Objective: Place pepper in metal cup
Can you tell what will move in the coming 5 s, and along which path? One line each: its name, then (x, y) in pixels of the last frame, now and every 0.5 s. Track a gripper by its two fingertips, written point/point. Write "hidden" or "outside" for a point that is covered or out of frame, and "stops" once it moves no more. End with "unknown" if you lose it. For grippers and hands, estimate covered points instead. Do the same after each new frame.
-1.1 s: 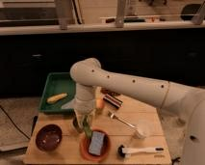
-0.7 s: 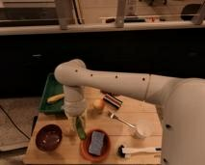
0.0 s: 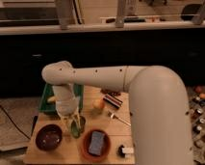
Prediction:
green pepper: (75, 129) (73, 130) (72, 129) (73, 127) (73, 126) (75, 124) (77, 122) (78, 121) (78, 123) stops
robot's right gripper: (72, 131)/(70, 132) (70, 131)/(68, 132) (71, 130)/(69, 131) (71, 129)/(69, 129) (71, 128)/(69, 128) (72, 126)/(70, 127) (80, 124)/(68, 125) (87, 121)/(63, 122) stops

